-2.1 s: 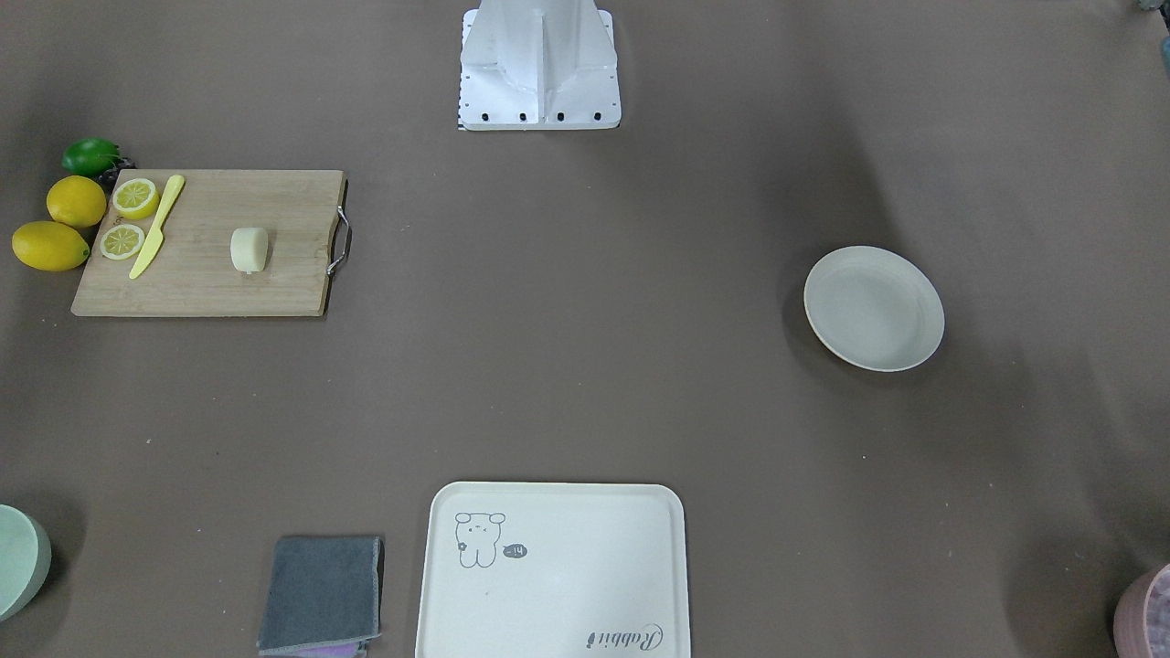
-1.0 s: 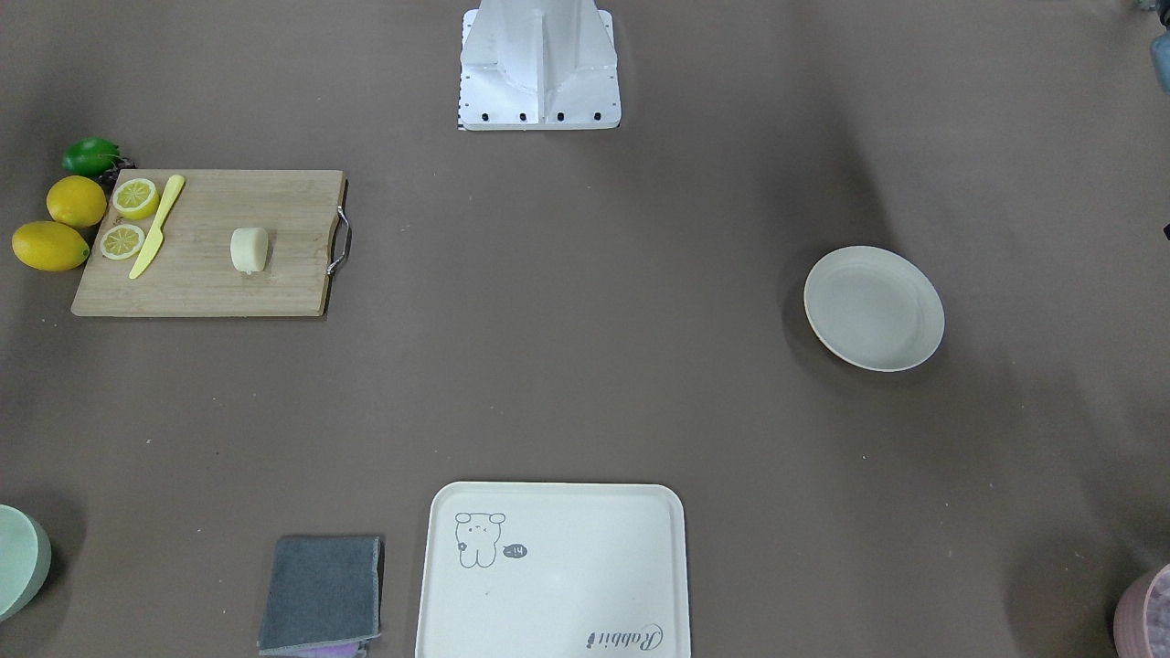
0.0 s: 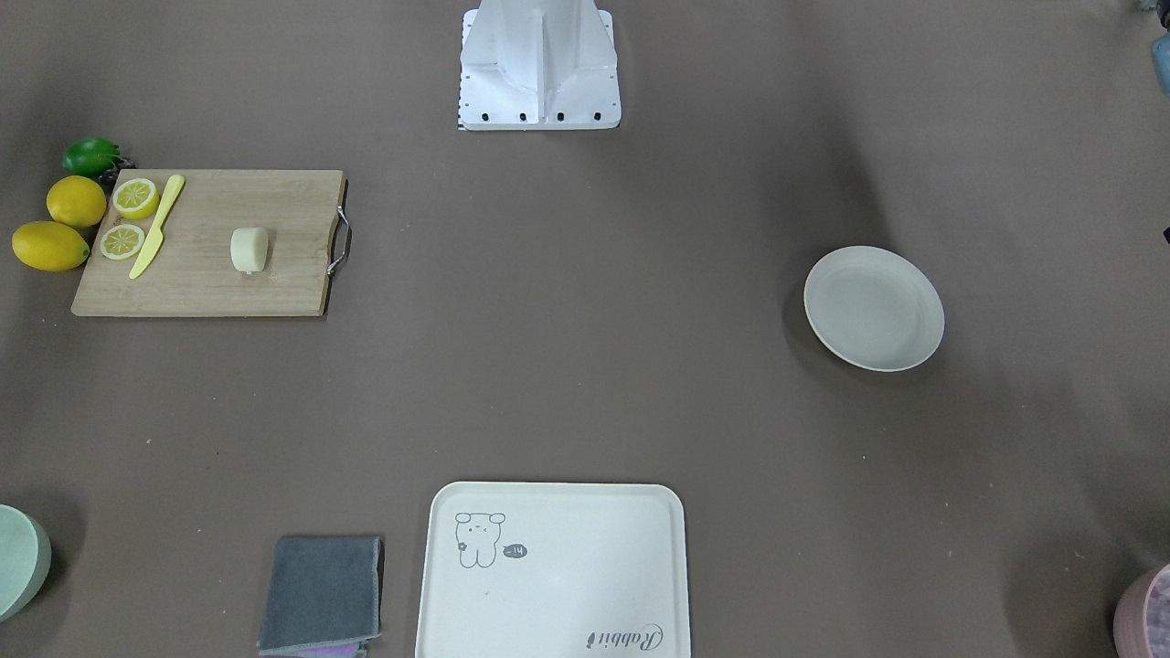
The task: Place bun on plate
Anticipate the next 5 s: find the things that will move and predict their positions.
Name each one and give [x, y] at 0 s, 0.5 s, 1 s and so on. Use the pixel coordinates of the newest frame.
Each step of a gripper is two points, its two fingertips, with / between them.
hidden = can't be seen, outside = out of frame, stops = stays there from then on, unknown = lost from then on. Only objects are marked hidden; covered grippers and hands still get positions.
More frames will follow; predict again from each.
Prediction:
round cream plate: [874, 309] [874, 309] [874, 309] [874, 309] [874, 309] [874, 309] [874, 309] [874, 309] [827, 307] [771, 305] [712, 303]
robot's left gripper: outside outside outside outside/[1164, 236] outside/[1160, 236] outside/[1141, 242] [1095, 286]/[1035, 279] [974, 300]/[926, 293] [940, 302]/[906, 297] [903, 299]/[901, 299] [778, 295]/[776, 295]
robot's right gripper: outside outside outside outside outside outside outside outside outside outside [39, 252]/outside

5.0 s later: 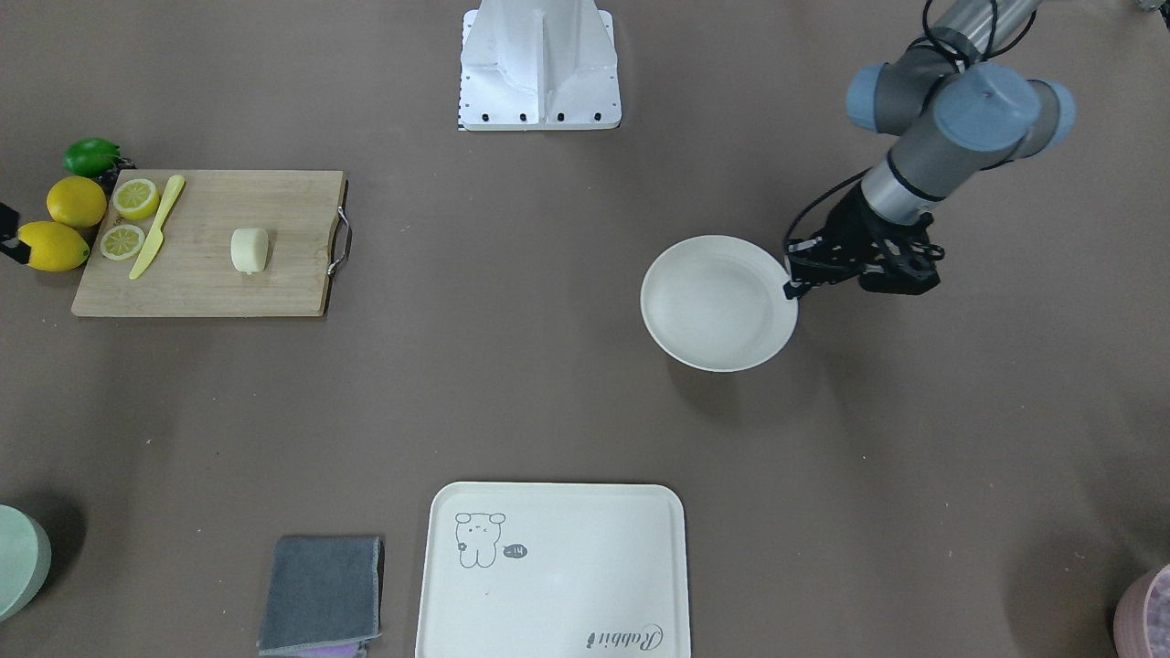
round cream plate: [718, 303] [624, 300] [535, 296] stops
small pale bun: [249, 250] [249, 250] [249, 250] [249, 251] [250, 252] [311, 260] [415, 272] [510, 284] [523, 289] [532, 293] [537, 293]
robot's left gripper: [790, 296]/[788, 295] [648, 280]/[645, 280] [605, 283]/[603, 283] [600, 287]/[597, 287] [616, 285]/[577, 287] [663, 293]/[603, 295] [774, 315]/[713, 313] [860, 325]/[798, 322] stops
robot's right gripper: [25, 250]/outside [192, 240]/[119, 253] [283, 232]/[218, 240] [266, 242]/[205, 246] [260, 255]/[228, 256] [289, 256]/[280, 257] [411, 265]/[405, 266] [518, 296]/[512, 297] [534, 301]/[528, 302] [537, 304]/[518, 306] [552, 300]/[491, 307]

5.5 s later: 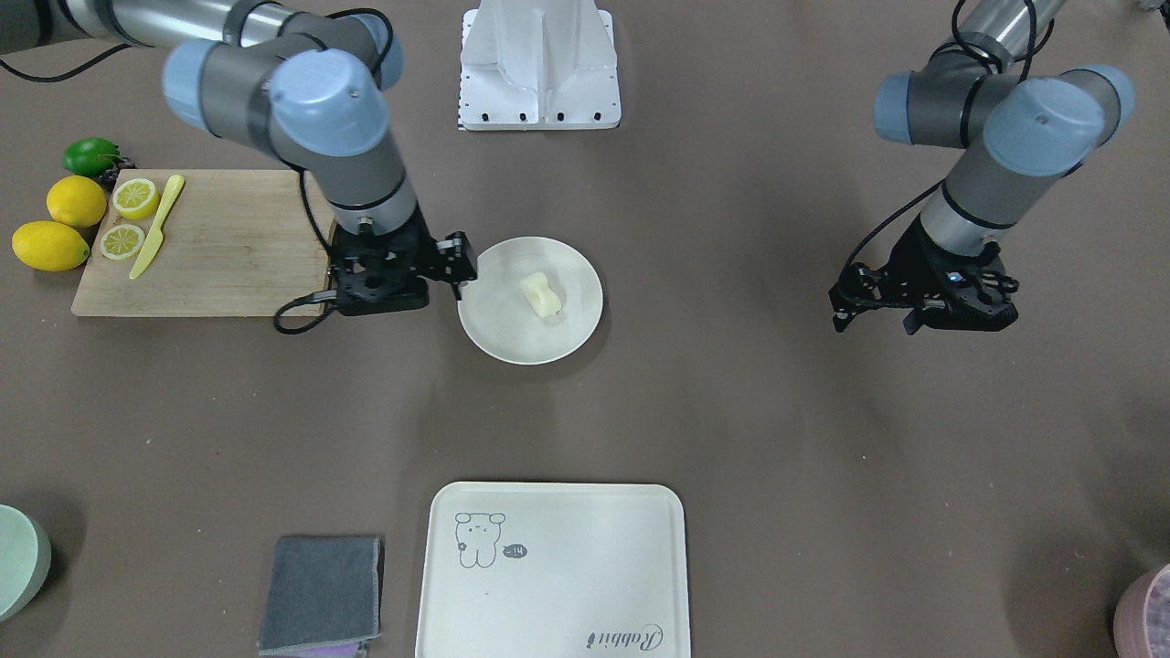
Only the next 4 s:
robot's left gripper: [904, 330]/[838, 327] [1142, 318]/[1060, 309] outside outside outside outside outside outside outside
robot's right gripper: [457, 303]/[385, 309] [132, 301]/[40, 318] outside outside outside outside outside stops

